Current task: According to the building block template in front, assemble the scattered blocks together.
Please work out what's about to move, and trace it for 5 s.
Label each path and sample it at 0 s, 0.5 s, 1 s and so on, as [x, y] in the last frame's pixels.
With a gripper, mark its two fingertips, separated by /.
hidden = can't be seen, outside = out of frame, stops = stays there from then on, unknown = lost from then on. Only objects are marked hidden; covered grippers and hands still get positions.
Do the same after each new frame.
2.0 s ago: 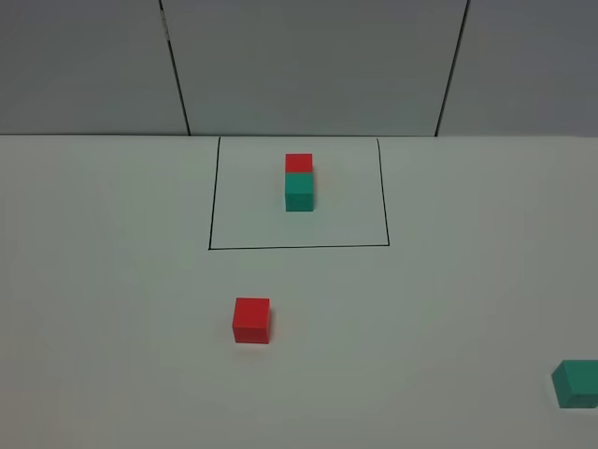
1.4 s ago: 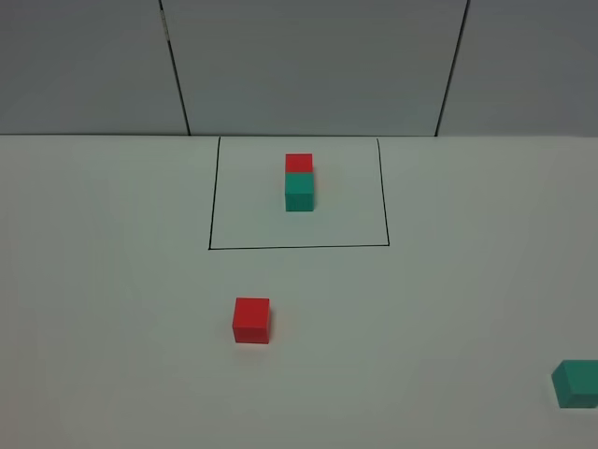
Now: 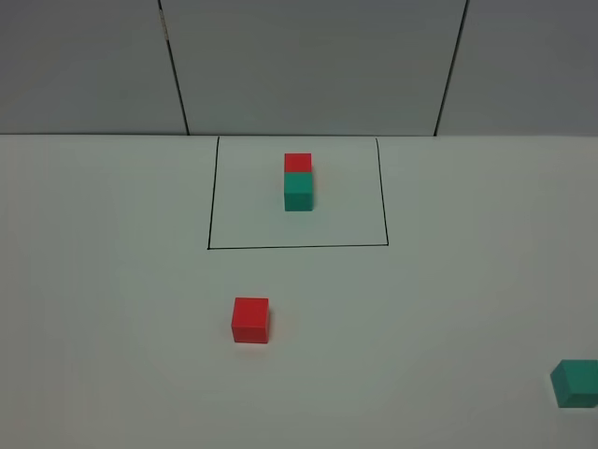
black robot gripper: outside outside outside outside [581, 409]/[584, 352] [589, 414]/[581, 356] [593, 418]/[580, 360] [594, 414]/[584, 356] [585, 414]/[582, 356] [587, 414]/[586, 357] [594, 420]/[584, 362]

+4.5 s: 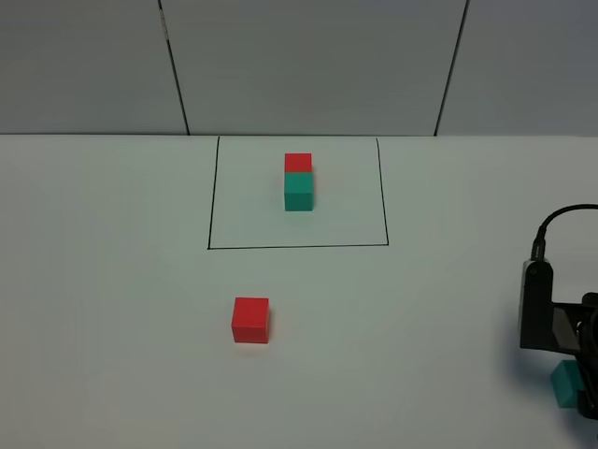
green cube: [578, 384] [578, 384] [577, 382] [574, 378] [569, 373] [553, 366] [517, 323] [457, 302] [408, 301] [372, 311] [347, 330]
black robot gripper: [587, 413]/[586, 356] [593, 419]/[584, 362] [593, 416]/[581, 364] [588, 405]/[577, 364] [580, 394]/[571, 360] [564, 386]/[556, 352] [528, 343]/[523, 309] [464, 320]/[462, 288] [413, 317]/[411, 285] [376, 327]/[376, 295] [351, 344]/[351, 313]

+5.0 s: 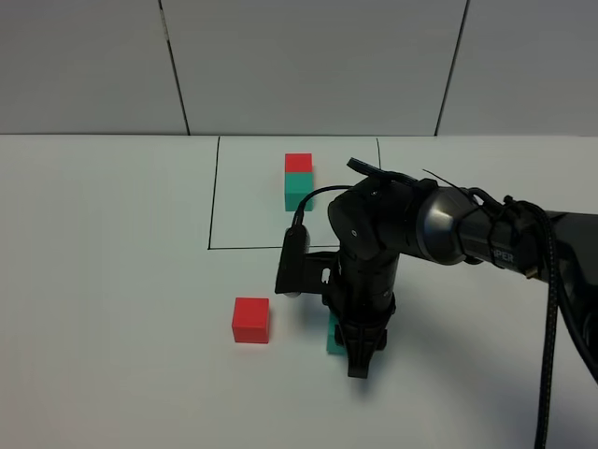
green cube: [345, 332] [327, 331] [317, 333] [313, 329] [306, 325] [295, 322] [284, 320] stops
black robot gripper: [349, 345]/[349, 314] [333, 345]/[333, 314] [325, 348]/[325, 317] [321, 345]/[322, 314] [315, 342]/[317, 311] [305, 340]/[307, 309] [295, 337]/[298, 306] [295, 341]/[298, 304] [297, 352]/[300, 298] [304, 353]/[305, 295] [311, 328]/[314, 271]

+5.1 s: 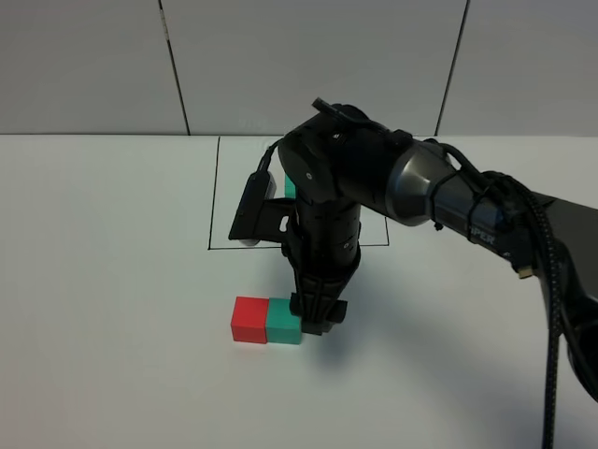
black robot gripper: [313, 320]/[316, 263] [318, 289]/[326, 234] [303, 281]/[314, 226] [261, 305]/[273, 249] [245, 323]/[257, 267] [251, 334]/[263, 277] [253, 341]/[266, 284] [257, 341]/[271, 285] [259, 343]/[273, 287] [257, 349]/[272, 292] [256, 347]/[269, 298]

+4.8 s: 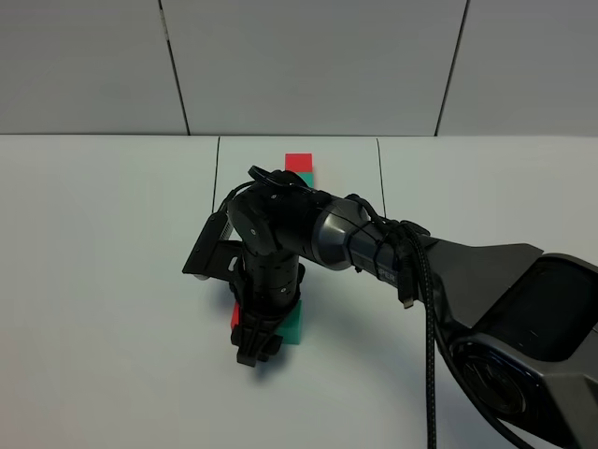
green cube: [284, 321] [285, 324] [286, 328] [291, 318] [300, 293] [301, 289] [297, 296] [294, 302] stops
red cube: [249, 320] [250, 319] [252, 318] [261, 304] [275, 280] hidden hidden hidden hidden hidden [292, 279]
black robot gripper: [255, 352]/[270, 295] [257, 343]/[268, 302] [257, 338]/[269, 307] [262, 327]/[279, 297] [274, 299]/[301, 276] [277, 290]/[315, 277] [276, 295]/[313, 287] [274, 299]/[312, 297] [274, 302]/[312, 301] [272, 303]/[311, 303] [264, 299]/[316, 300]

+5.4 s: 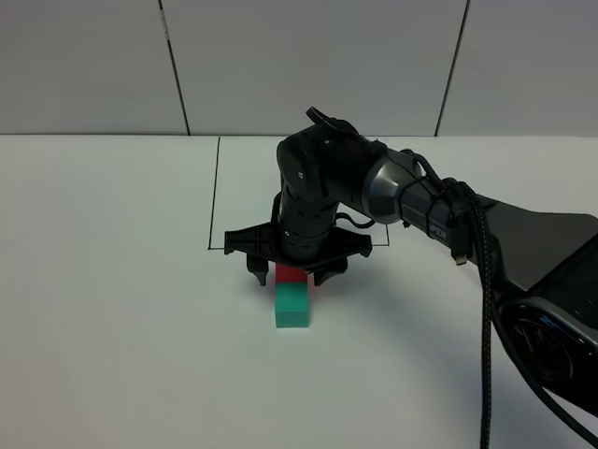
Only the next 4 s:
black robot gripper: [263, 285]/[317, 285] [263, 276]/[319, 276] [292, 237]/[349, 233] [391, 174]/[450, 173] [502, 144]/[564, 148] [549, 165]/[596, 170] [586, 199]/[596, 205] outside outside

